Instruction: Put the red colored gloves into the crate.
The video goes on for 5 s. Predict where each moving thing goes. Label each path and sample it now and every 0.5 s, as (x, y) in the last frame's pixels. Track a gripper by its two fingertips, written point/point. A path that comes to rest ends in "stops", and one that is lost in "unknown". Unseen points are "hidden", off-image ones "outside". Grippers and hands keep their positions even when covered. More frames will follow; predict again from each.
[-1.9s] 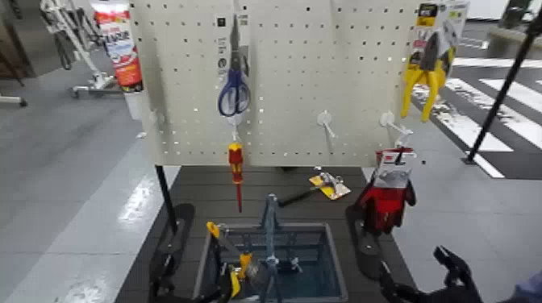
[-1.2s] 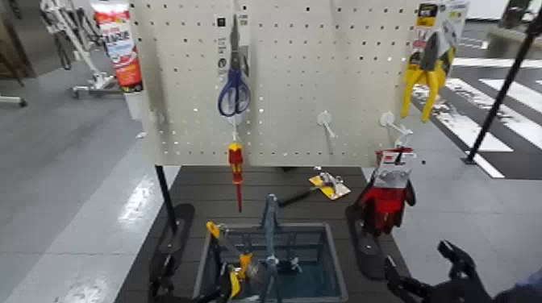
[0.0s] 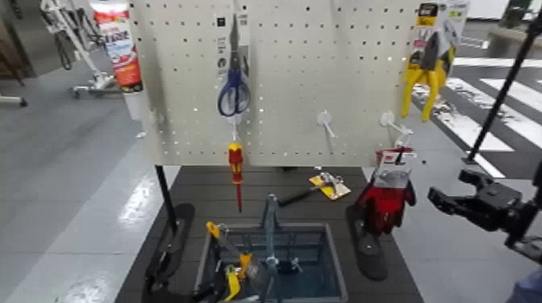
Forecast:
red work gloves: (388, 191) (388, 191) (388, 191) (388, 191) (388, 191) (387, 191) (387, 190) (380, 184) (379, 182) (386, 171) (384, 170)
robot's right gripper: (431, 197)/(462, 177) (416, 188)/(441, 167) (401, 186)/(423, 164) (395, 183)/(417, 161) (391, 181)/(411, 159) (384, 181)/(404, 158) (378, 177)/(393, 159) (378, 168)/(381, 164) (379, 166)/(380, 165) (384, 156)/(385, 154) (384, 153)/(385, 152)

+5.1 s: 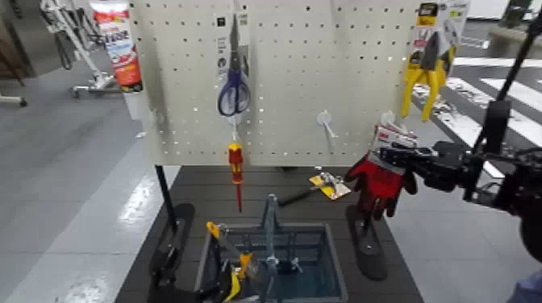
red work gloves: (384, 171) (369, 179) (340, 192) (318, 215) (307, 235) (302, 249) (301, 253) (288, 279) stops
robot's right gripper: (384, 154)/(385, 153) (370, 160)/(370, 158) (342, 175)/(343, 174) (320, 196)/(321, 195) (306, 217)/(306, 215) (299, 229)/(299, 228) (297, 237)/(299, 234) (298, 248)/(308, 228) (304, 254)/(318, 223) (322, 243)/(349, 213) (357, 259)/(402, 233)

